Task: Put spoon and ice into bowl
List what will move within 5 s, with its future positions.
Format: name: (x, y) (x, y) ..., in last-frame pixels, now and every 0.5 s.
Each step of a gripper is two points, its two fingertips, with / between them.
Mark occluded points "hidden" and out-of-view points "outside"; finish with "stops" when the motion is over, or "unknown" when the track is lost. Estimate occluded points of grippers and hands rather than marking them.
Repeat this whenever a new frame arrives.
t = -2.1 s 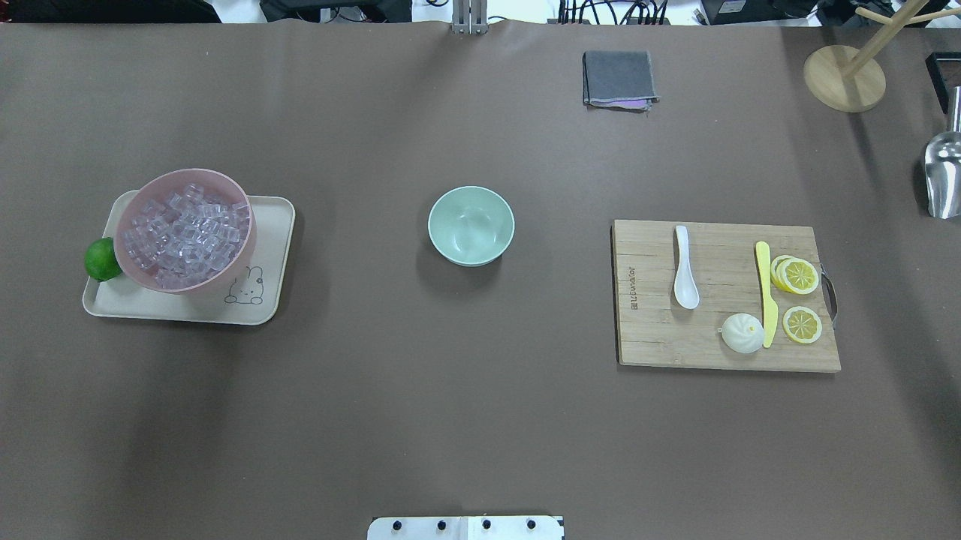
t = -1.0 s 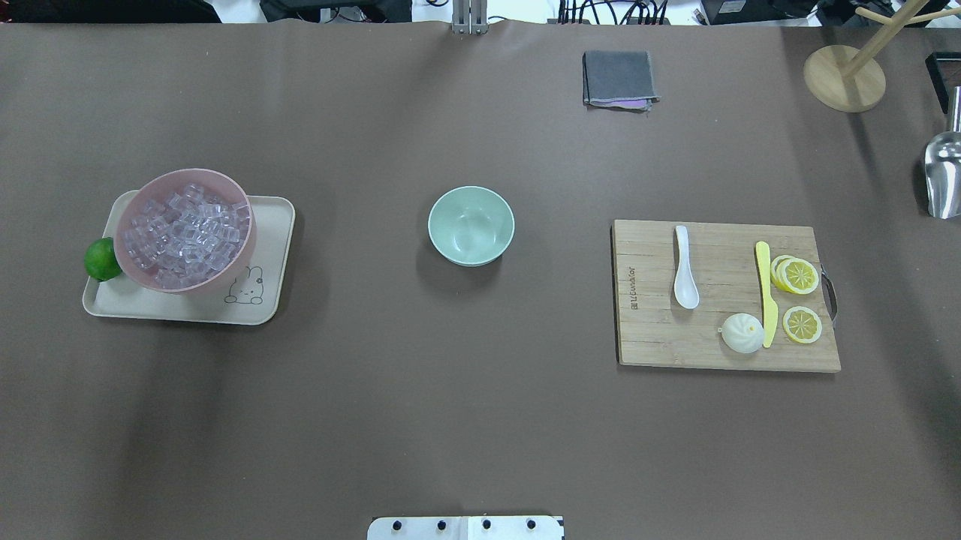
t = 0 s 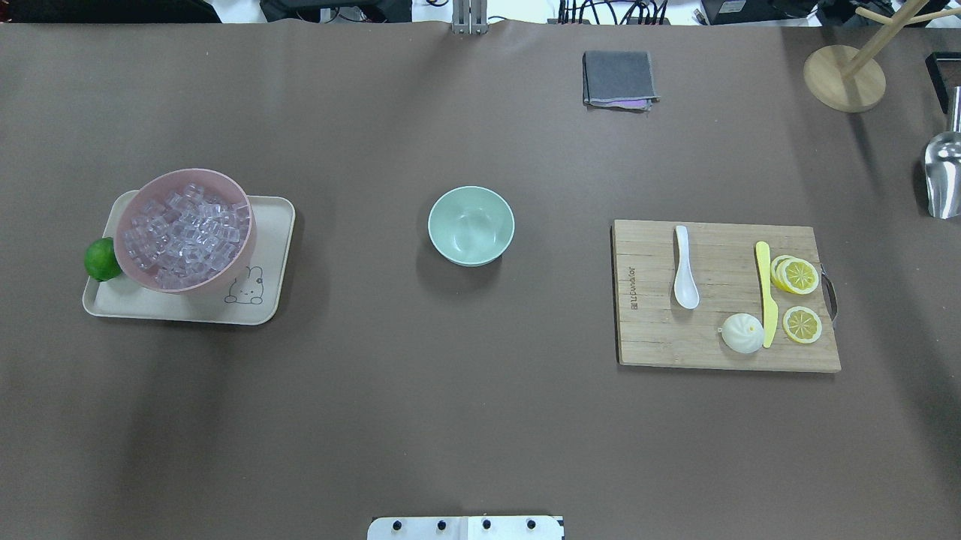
white ceramic spoon: (685, 272) (685, 272) (685, 272) (685, 272) (685, 272) (685, 272) (685, 272) (686, 272) (689, 274) (668, 265) (640, 253)
robot's left gripper: outside outside outside outside outside outside outside outside outside outside outside/(18, 165)
robot's right gripper: outside outside outside (861, 207)/(921, 208) (759, 223)/(816, 227) (699, 243)/(749, 248) (675, 263)/(721, 266) (668, 263)/(709, 265) (674, 264)/(701, 266) (677, 258)/(680, 259) (632, 233)/(636, 234)

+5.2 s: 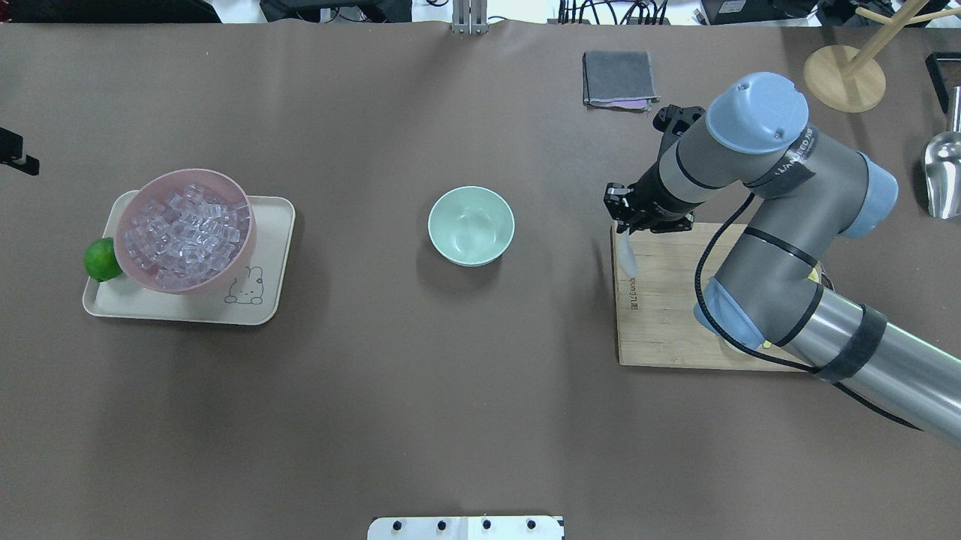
white ceramic spoon: (626, 247) (532, 221) (483, 205) (474, 213) stops
robot's left gripper: outside/(41, 172) (35, 206)/(98, 191) (78, 233)/(140, 213) (102, 255)/(164, 233) (121, 254)/(182, 235) (133, 251)/(192, 232) (147, 263)/(201, 246) (157, 262)/(204, 247) (161, 262)/(205, 248) (163, 263)/(205, 250) (171, 261)/(205, 251)
robot's right gripper: (592, 219)/(595, 220) (518, 197)/(521, 199) (498, 183)/(500, 186) (483, 180)/(494, 194) (483, 164)/(519, 202) (572, 162)/(618, 197) (628, 165)/(678, 196) (636, 166)/(686, 198) (640, 168)/(690, 199) (683, 167)/(736, 196) (798, 159)/(854, 183)

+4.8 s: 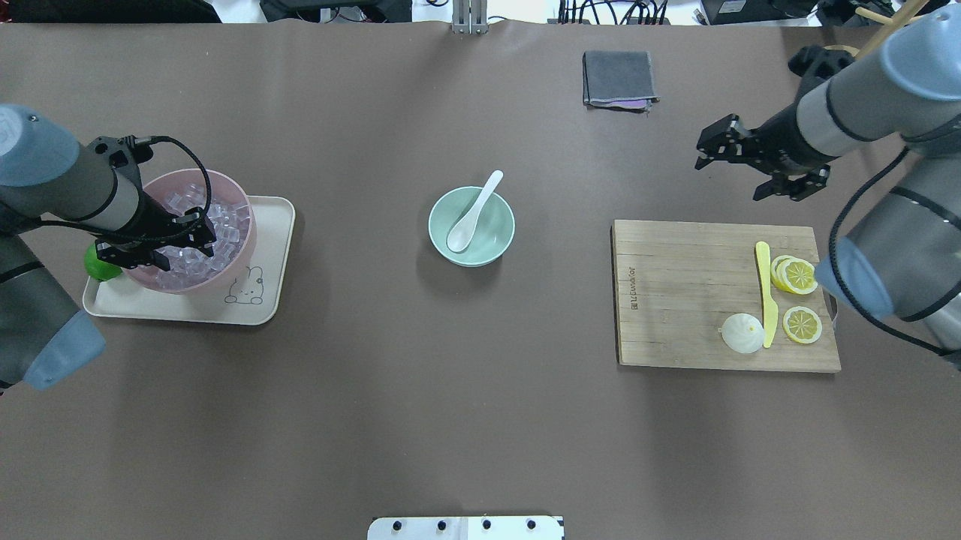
clear ice cube: (194, 253) (194, 253) (194, 253) (229, 236) (323, 216) (404, 206) (457, 222) (470, 255) stops
robot's left gripper: (167, 262)/(205, 251) (179, 258)/(206, 250) (183, 257)/(202, 252) (199, 245)/(219, 239) (314, 222)/(334, 215) (429, 207)/(446, 200) (436, 216)/(481, 198) (348, 201)/(407, 192) (181, 160)/(247, 172) outside/(49, 133) outside
robot's right gripper: (755, 160)/(810, 185) (849, 161)/(905, 182) (859, 161)/(916, 182) (890, 161)/(947, 178) outside outside outside outside outside outside outside

